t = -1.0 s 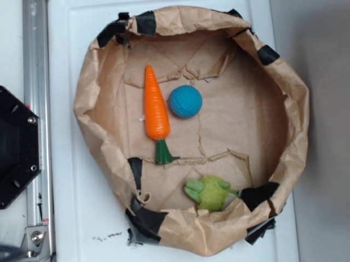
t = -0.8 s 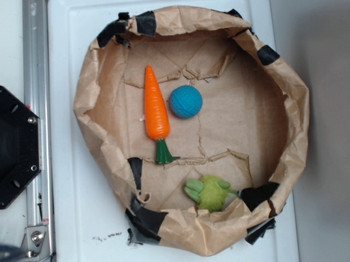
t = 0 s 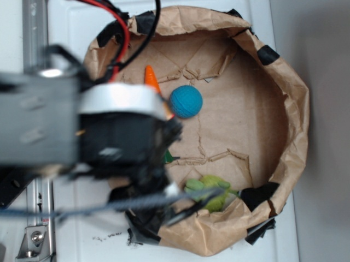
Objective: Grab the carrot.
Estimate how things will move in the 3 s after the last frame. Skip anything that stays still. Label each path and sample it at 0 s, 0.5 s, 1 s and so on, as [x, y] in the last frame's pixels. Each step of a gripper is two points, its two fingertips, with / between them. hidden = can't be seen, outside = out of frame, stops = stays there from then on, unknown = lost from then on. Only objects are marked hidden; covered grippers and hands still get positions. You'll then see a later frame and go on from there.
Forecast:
orange toy carrot: [157, 115] [157, 115] [157, 115] [161, 115] [173, 113] [198, 108] [205, 99]
blue ball: [185, 102] [185, 102] [185, 102] [205, 109] [217, 119] [212, 124] hidden
black robot gripper: [112, 143]/[164, 136] [121, 129]/[171, 124] [138, 117]/[180, 113] [145, 115]/[175, 119] [161, 110]/[180, 123] [186, 99]/[199, 120] [194, 90]/[207, 112]

